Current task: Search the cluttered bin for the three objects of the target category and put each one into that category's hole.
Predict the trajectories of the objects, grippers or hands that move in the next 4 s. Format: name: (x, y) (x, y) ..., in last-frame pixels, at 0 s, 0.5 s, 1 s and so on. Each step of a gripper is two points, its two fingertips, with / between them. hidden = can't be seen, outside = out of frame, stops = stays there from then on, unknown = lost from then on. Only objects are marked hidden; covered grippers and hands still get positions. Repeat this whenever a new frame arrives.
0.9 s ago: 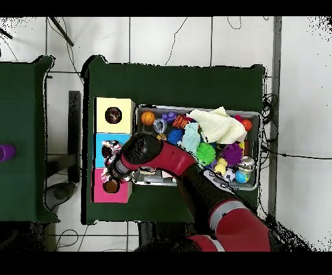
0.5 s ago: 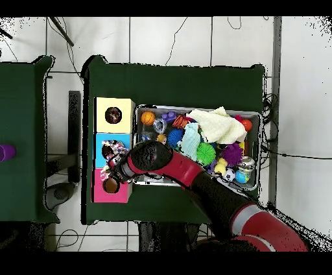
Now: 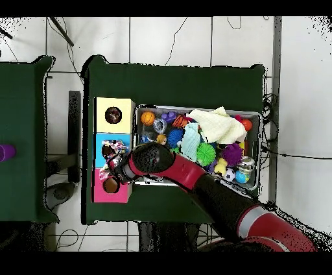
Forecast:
multicolored polka-dot cloth: (113, 159) (110, 160) (105, 159) (100, 157) (94, 153) (90, 133) (75, 140) (74, 163) (84, 181)
gripper: (108, 173)/(108, 173) (101, 176)/(101, 176) (94, 173)/(94, 173) (87, 165)/(87, 165) (86, 157)/(86, 157) (81, 155)/(81, 155) (62, 171)/(62, 171) (71, 192)/(71, 192) (88, 211)/(88, 211)

